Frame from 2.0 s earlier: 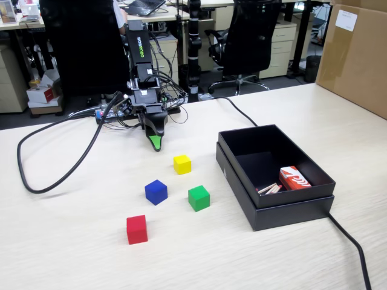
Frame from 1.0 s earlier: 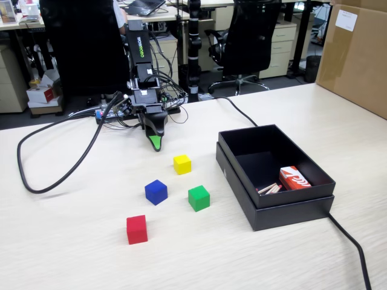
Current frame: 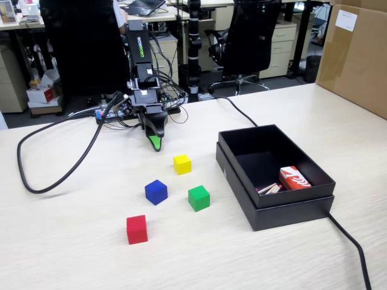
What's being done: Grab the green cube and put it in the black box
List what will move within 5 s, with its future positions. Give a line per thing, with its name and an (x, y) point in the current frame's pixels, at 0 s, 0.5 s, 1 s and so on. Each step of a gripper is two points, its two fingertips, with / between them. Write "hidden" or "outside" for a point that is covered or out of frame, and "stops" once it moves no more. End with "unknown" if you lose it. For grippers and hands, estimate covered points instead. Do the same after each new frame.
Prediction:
green cube: (199, 198) (199, 198) (199, 198) (199, 198) (199, 198) (199, 198) (201, 186) (222, 144) (258, 139) (254, 160) (253, 164)
black robot gripper: (158, 150)/(161, 137) (161, 145)/(166, 133) (178, 149)/(188, 138) (197, 160)/(214, 150) (196, 176)/(209, 173) (195, 191)/(205, 196) (198, 189)/(205, 196) (218, 149)/(229, 152) (254, 143)/(267, 141) (249, 162)/(264, 164) (240, 150)/(263, 143)

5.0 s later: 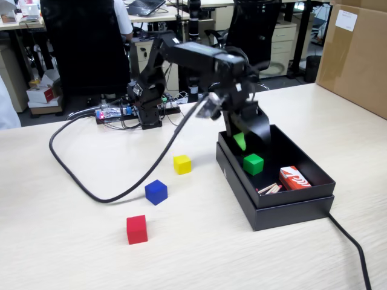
black robot gripper: (244, 151)/(267, 144) (185, 137)/(196, 130) (156, 138)/(160, 128) (154, 151)/(157, 136) stops

